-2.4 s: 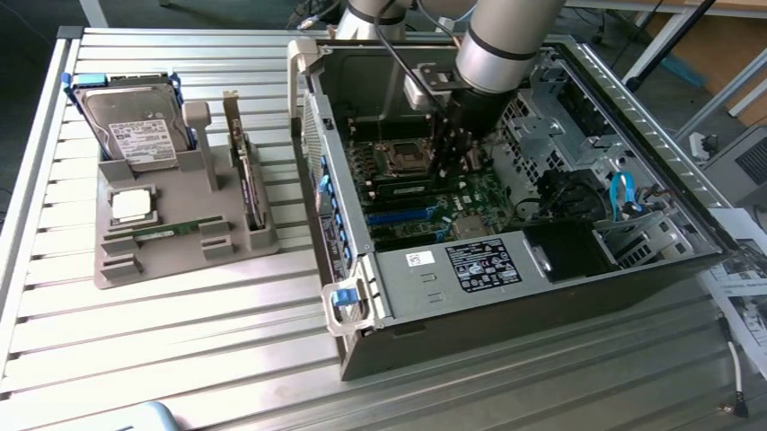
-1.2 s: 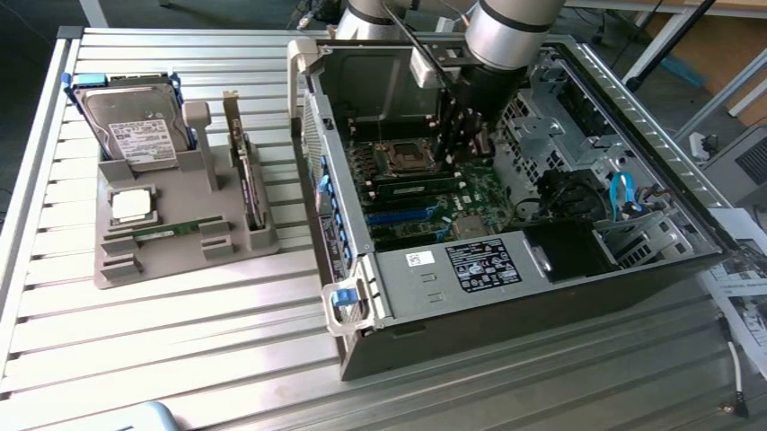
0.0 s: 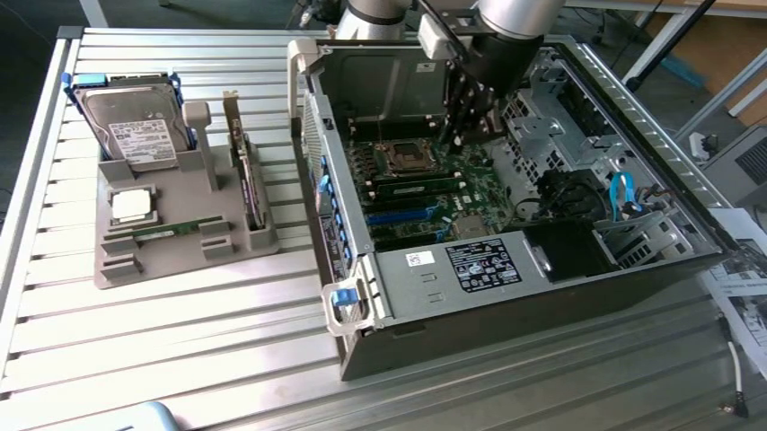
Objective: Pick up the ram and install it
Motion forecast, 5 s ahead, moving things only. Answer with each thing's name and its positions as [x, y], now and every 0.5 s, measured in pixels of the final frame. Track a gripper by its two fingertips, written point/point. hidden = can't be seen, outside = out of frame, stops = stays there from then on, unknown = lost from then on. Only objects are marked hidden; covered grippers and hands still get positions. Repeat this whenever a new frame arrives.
gripper: [450, 142]/[454, 151] [453, 135]/[458, 144] [456, 128]/[461, 137] [458, 123]/[463, 132] stops

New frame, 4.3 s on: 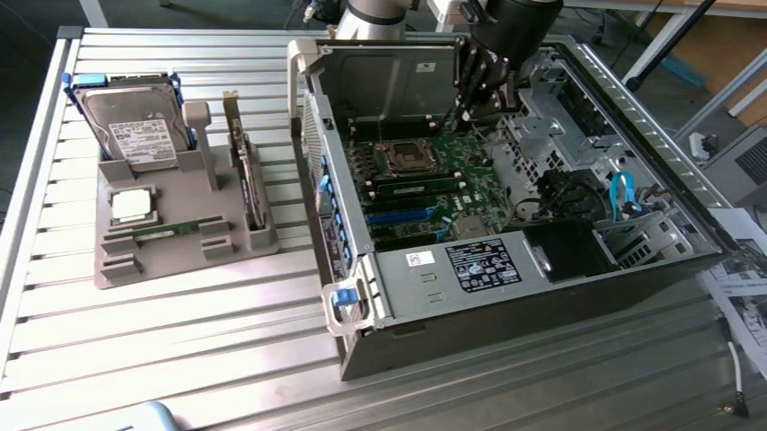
gripper: [461, 127]/[461, 128] [461, 127]/[461, 128] [462, 127]/[462, 128] [468, 127]/[469, 127] [478, 126]/[478, 127] [487, 126]/[488, 126] [490, 126]/[491, 126] [490, 127]/[490, 127] [487, 132]/[487, 132] [485, 137]/[485, 137] [482, 142]/[482, 143]

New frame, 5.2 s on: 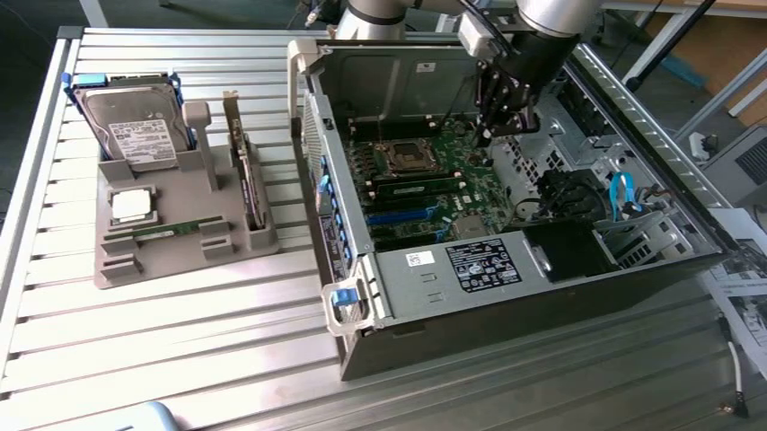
gripper: [481, 144]/[481, 144] [478, 149]/[479, 149] [476, 154]/[476, 155] [473, 159]/[473, 159] [471, 163]/[471, 164] [468, 168]/[469, 169] [467, 171]/[467, 171] stops

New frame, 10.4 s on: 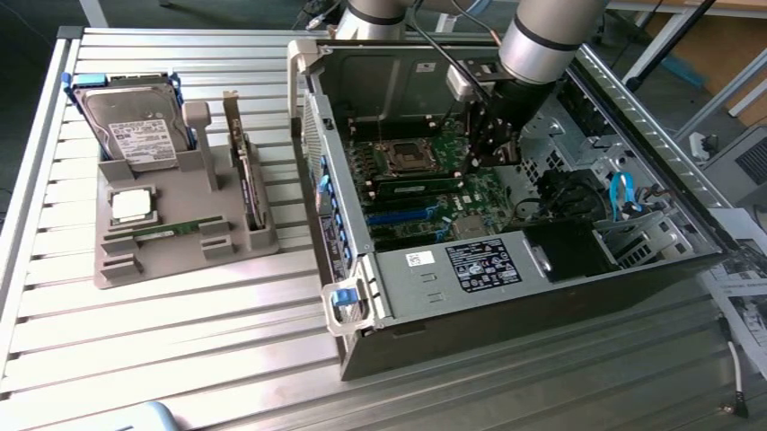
gripper: [470, 171]/[471, 171] [464, 172]/[464, 172] [451, 173]/[451, 174] [439, 175]/[439, 175] [427, 176]/[427, 177] [416, 177]/[416, 178] [412, 178]/[412, 178] [408, 178]/[408, 179] stops

